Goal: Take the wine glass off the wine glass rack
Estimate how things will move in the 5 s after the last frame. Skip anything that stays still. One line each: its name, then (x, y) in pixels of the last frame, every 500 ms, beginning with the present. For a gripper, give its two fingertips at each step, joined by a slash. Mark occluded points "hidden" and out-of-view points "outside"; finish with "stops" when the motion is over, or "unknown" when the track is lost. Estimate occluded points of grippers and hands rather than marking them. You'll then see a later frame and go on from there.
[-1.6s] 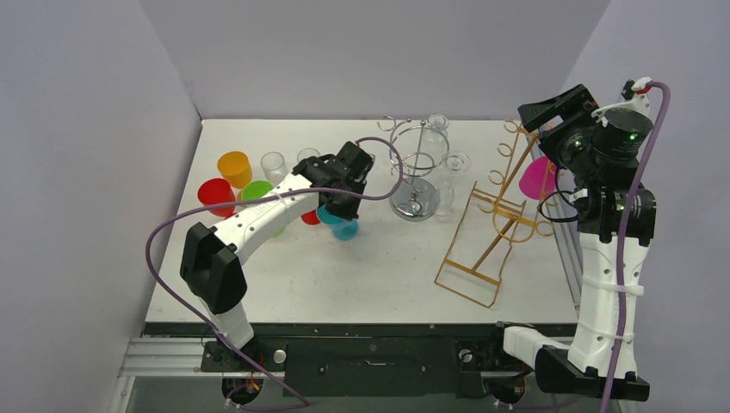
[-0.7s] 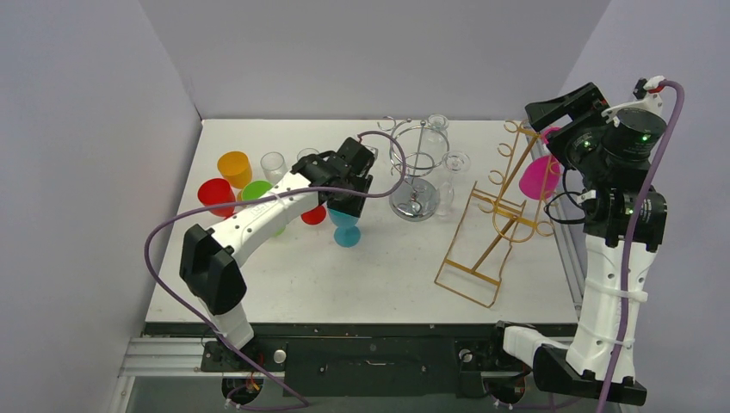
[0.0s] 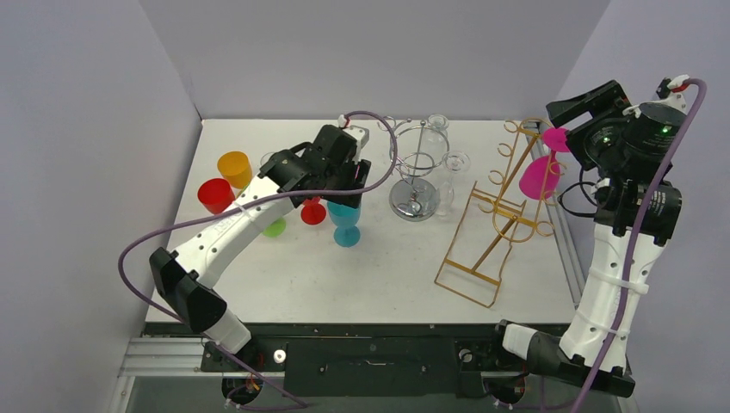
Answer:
pink wine glass: (544, 169) (544, 169) (544, 169) (544, 169) (544, 169) (545, 168) (547, 168) (550, 168) (559, 169) (571, 169) (578, 168)
robot's left gripper: (339, 193)/(358, 199) (325, 178)/(360, 189) (328, 191)/(361, 200) (330, 193)/(362, 202) (333, 193)/(365, 203) stops
robot's right gripper: (552, 106)/(567, 132) (585, 134)/(597, 162) (583, 139)/(592, 165) (579, 135)/(587, 161) (571, 139)/(580, 162) (564, 142)/(570, 159) (565, 144)/(568, 152) (569, 143)/(570, 144) (573, 139)/(573, 140) (577, 138)/(577, 138) (582, 137)/(582, 137)

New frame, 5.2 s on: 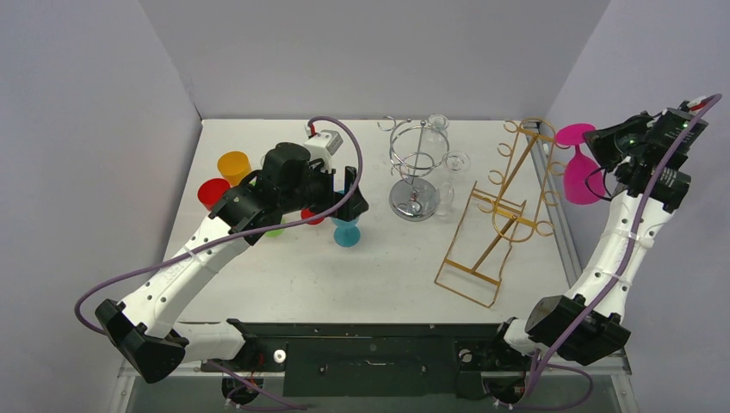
pink wine glass: (582, 167) (606, 146) (603, 108) (536, 59) (434, 53) (375, 60) (372, 58) (367, 61) (360, 72) (362, 77) (367, 82)
robot's left gripper: (337, 196)/(367, 205) (334, 195)/(365, 202) (330, 186)/(362, 190) (334, 167)/(366, 168) (335, 130)/(362, 126) (333, 113)/(351, 108) (319, 104)/(332, 100) (317, 102)/(322, 102) (326, 96)/(326, 97) (350, 97)/(346, 103) (354, 101)/(352, 104)
robot's right gripper: (585, 135)/(585, 135) (610, 129)/(610, 129) (617, 79)/(617, 79) (565, 34)/(565, 34) (462, 38)/(462, 38) (412, 40)/(412, 40) (415, 36)/(415, 36) (415, 36)/(415, 36) (405, 47)/(405, 47) (412, 56)/(412, 56) (424, 60)/(424, 60)

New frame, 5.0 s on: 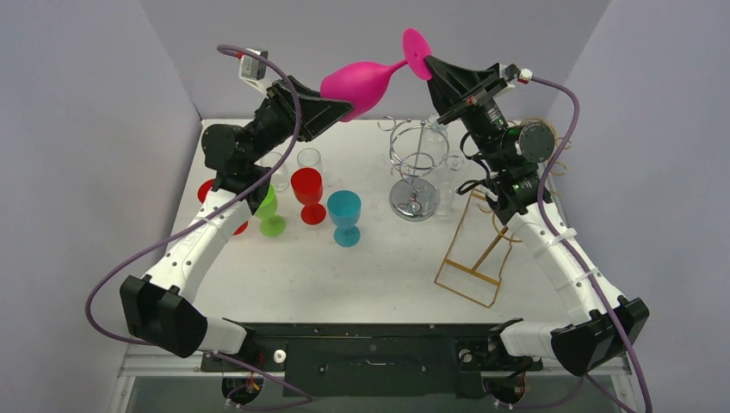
pink wine glass: (367, 82) (366, 86) (359, 88) (333, 95) (299, 139) (281, 192) (262, 245) (270, 248) (291, 240) (294, 237) (297, 234)
robot's left gripper: (354, 101)/(352, 103) (355, 102)/(355, 103) (353, 104)/(353, 105) (329, 99)/(329, 99) (300, 150)/(300, 150) (276, 211)/(276, 211) (275, 247)/(275, 247) (287, 251)/(287, 251) (305, 244)/(305, 244) (306, 240)/(307, 240) (301, 237)/(308, 237)
robot's right gripper: (425, 60)/(425, 60) (428, 63)/(428, 63) (431, 69)/(429, 71) (444, 72)/(433, 91) (464, 55)/(466, 76) (454, 74)/(470, 92) (464, 81)/(483, 99) (477, 82)/(497, 101) (494, 82)/(513, 102) (502, 88)/(521, 109) (504, 93)/(523, 113)

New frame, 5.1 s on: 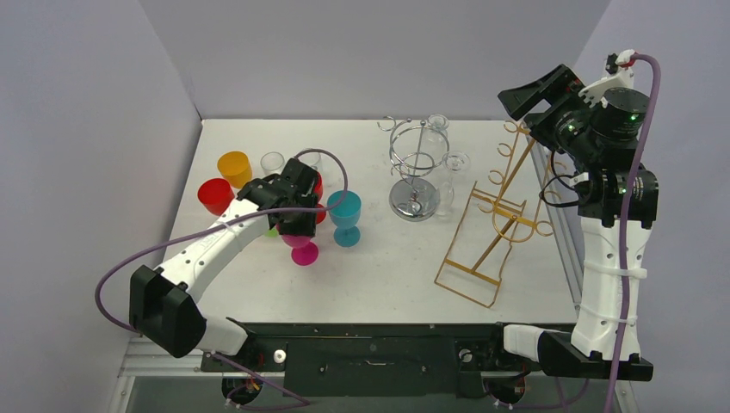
gold wire glass rack: (508, 210) (508, 210) (508, 210) (508, 210) (508, 210) (508, 210) (508, 210) (508, 210) (508, 210) (511, 209) (522, 205)
robot's left gripper: (301, 234)/(310, 234) (296, 223)/(314, 224) (286, 212)/(316, 215) (282, 193)/(318, 196) (282, 188)/(318, 191) (281, 182)/(317, 185) stops
robot's right gripper: (504, 94)/(523, 115) (507, 106)/(528, 127) (510, 128)/(534, 147) (434, 163)/(463, 174) (410, 199)/(441, 206) (407, 232)/(438, 238) (392, 257)/(424, 260) (393, 262)/(424, 266) (394, 262)/(424, 268) (402, 264)/(430, 271) (422, 260)/(449, 271)

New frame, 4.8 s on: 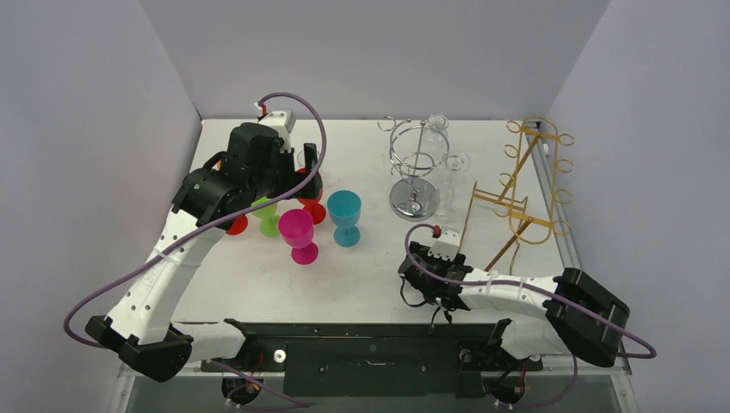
gold wire glass rack: (517, 206) (529, 203) (535, 201) (539, 202) (544, 203) (547, 204) (548, 203) (550, 197) (551, 191) stops
robot's right gripper: (412, 263)/(440, 271) (433, 256)/(460, 268) (443, 251)/(469, 266) (456, 243)/(481, 259) (466, 234)/(490, 251) (474, 226)/(497, 244) (480, 211)/(501, 228) (485, 200)/(504, 217) (489, 188)/(508, 206) stops

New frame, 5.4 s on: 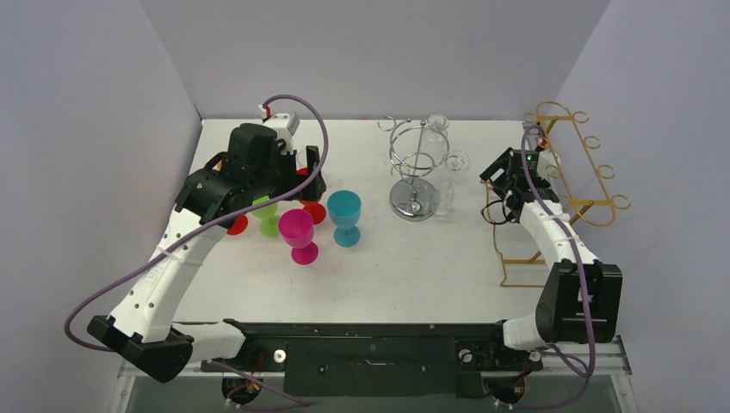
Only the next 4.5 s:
robot's left gripper: (288, 183)/(324, 185) (289, 186)/(324, 188) (289, 186)/(323, 189) (299, 193)/(331, 196) stops
robot's right gripper: (489, 176)/(508, 196) (484, 178)/(503, 198) (485, 185)/(505, 204) (486, 185)/(509, 203) (480, 184)/(502, 202) (478, 184)/(500, 202) (470, 180)/(493, 197) (468, 182)/(491, 199) (463, 182)/(486, 199) (457, 174)/(479, 190)

